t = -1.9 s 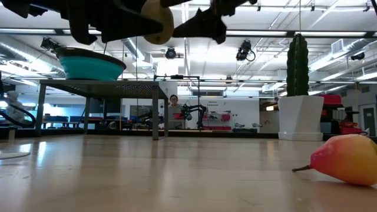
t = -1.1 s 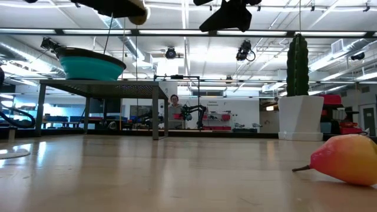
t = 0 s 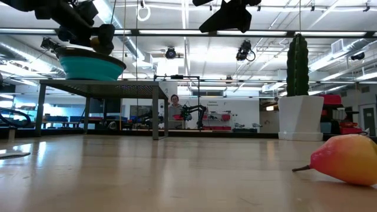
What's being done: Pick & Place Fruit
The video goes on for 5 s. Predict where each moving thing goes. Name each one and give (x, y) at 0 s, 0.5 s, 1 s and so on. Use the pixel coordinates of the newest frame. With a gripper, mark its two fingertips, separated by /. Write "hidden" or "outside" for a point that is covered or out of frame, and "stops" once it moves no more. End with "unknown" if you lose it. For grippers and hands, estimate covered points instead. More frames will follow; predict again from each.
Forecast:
robot's left gripper: (96, 46)/(113, 48) (97, 47)/(113, 50) (95, 47)/(112, 50) (93, 47)/(111, 51) (93, 46)/(112, 52) (124, 36)/(133, 26) (135, 24)/(136, 6) (143, 19)/outside (144, 15)/outside (142, 12)/outside (142, 15)/outside
robot's right gripper: (194, 4)/(201, 30) (193, 3)/(200, 29) (193, 3)/(200, 29) (193, 3)/(200, 29) (193, 3)/(200, 29) outside/(208, 18) outside/(233, 45) (354, 46)/(289, 105) (364, 156)/(315, 152) (346, 153)/(311, 147) (349, 183)/(313, 163)

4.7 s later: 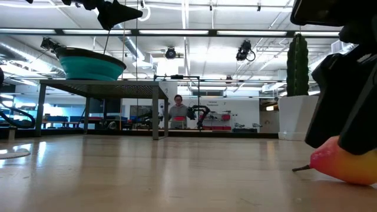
red-yellow pear: (346, 160) (341, 157) (339, 157) (315, 102) (290, 47) hidden (196, 18) (192, 17) (188, 17) (186, 17) (184, 17)
robot's left gripper: (142, 13)/outside (142, 11)/outside (143, 10)/outside (143, 10)/outside (143, 2)/outside outside outside outside/(176, 25) (188, 3)/(189, 33) (188, 5)/(189, 30) (189, 7)/(189, 26)
robot's right gripper: (343, 153)/(309, 146) (347, 184)/(313, 164) (346, 181)/(319, 168) (353, 184)/(332, 175) (289, 69)/(283, 84) outside (187, 7)/(191, 20) (183, 19)/(185, 28) (178, 16)/(178, 26) stops

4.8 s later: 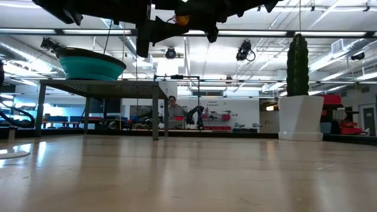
red-yellow pear: (185, 17) (183, 17) (182, 17) (177, 19) (171, 21) (135, 19) (99, 16) (97, 32) (102, 39) hidden hidden
robot's left gripper: (189, 7)/(189, 28) (189, 8)/(189, 23) (189, 10)/(188, 22) (185, 16)/(185, 26) (182, 20)/(184, 28) (153, 10)/(156, 15) (103, 13)/(108, 15) (98, 36)/(105, 38) (100, 40)/(109, 43) (109, 31)/(118, 33) outside
robot's right gripper: (175, 14)/(176, 24) (176, 14)/(176, 24) (176, 15)/(177, 25) (177, 19)/(179, 34) (185, 13)/(188, 27) (192, 20)/(195, 32) (192, 19)/(195, 32) (191, 18)/(195, 32) (193, 21)/(196, 34) (193, 21)/(197, 34) (192, 33)/(196, 44)

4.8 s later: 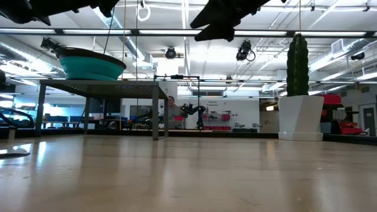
robot's left gripper: outside outside outside outside outside outside (146, 9)/(145, 6) outside outside outside (99, 27)/(97, 25)
robot's right gripper: (191, 27)/(195, 39) (198, 22)/(202, 32) (216, 27)/(218, 35) (244, 26)/(245, 34) (276, 29)/(274, 37) (286, 56)/(281, 65) (290, 83)/(287, 93) (289, 48)/(285, 55) (284, 56)/(284, 57) (284, 52)/(283, 52) (288, 69)/(287, 70)

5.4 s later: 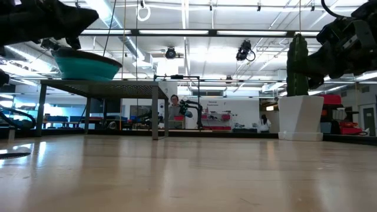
white plastic knife: (7, 155) (7, 155) (7, 155) (7, 155) (7, 155) (7, 155) (7, 155) (7, 155) (7, 155) (33, 124) (65, 85)
robot's left gripper: (98, 17)/(97, 15) (91, 6)/(89, 3) (89, 2)/(88, 1) (94, 10)/(91, 5) (100, 0)/outside outside outside outside outside outside outside
robot's right gripper: (287, 68)/(287, 68) (287, 67)/(287, 67) (288, 67)/(288, 67) (287, 55)/(286, 55) (288, 67)/(287, 67) (289, 73)/(289, 74) (290, 76)/(290, 77) (292, 78)/(292, 79) stops

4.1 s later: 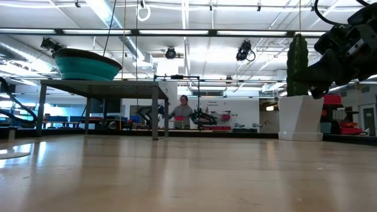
white plastic knife: (7, 155) (39, 116) (71, 77) (104, 38) (119, 55) (127, 64) (133, 62) (132, 59) (131, 66) (130, 75) (129, 78)
robot's left gripper: outside outside (12, 59)/(13, 57) (106, 40)/(108, 38) (129, 55)/(132, 54) (133, 63)/(136, 62) (136, 62)/(138, 61) (139, 52)/(141, 51) (141, 70)/(143, 69) (134, 76)/(136, 75) (131, 81)/(134, 81)

